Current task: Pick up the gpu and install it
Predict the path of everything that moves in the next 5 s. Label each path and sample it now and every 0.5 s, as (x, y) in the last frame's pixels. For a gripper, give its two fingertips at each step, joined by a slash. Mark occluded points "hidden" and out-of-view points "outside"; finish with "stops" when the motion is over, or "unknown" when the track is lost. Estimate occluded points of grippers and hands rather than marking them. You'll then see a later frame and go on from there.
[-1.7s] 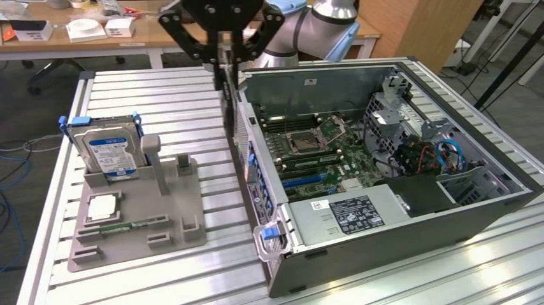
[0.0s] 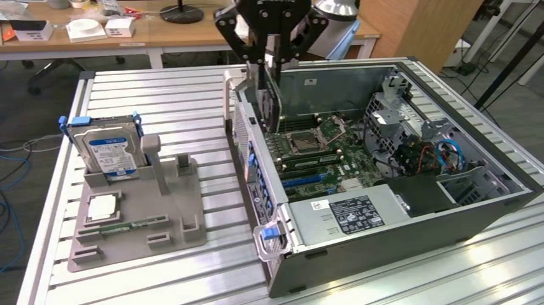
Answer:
graphics card: (267, 91) (276, 91) (284, 91) (293, 90) (301, 89) (308, 89) (315, 88) (320, 88) (325, 87) (328, 87) (332, 86)
gripper: (271, 87)/(260, 88) (281, 87)/(270, 87) (290, 87)/(279, 87) (298, 86)/(287, 87) (305, 86)/(295, 87) (312, 86)/(302, 87) (318, 86)/(308, 86) (323, 85)/(313, 86) (327, 85)/(317, 86) (331, 85)/(321, 85) (334, 85)/(324, 85)

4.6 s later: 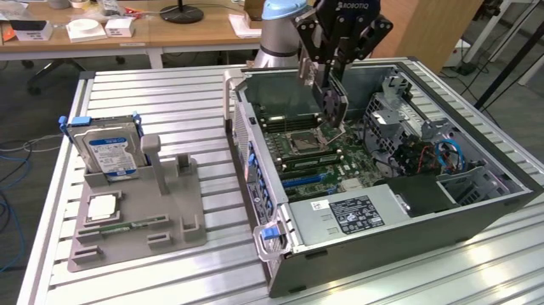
graphics card: (329, 86) (333, 86) (336, 86) (338, 86) (340, 86) (341, 86) (342, 86) stops
gripper: (332, 85)/(322, 85) (335, 85)/(325, 85) (338, 85)/(328, 85) (341, 84)/(332, 85) (344, 84)/(335, 85) (347, 84)/(337, 85) stops

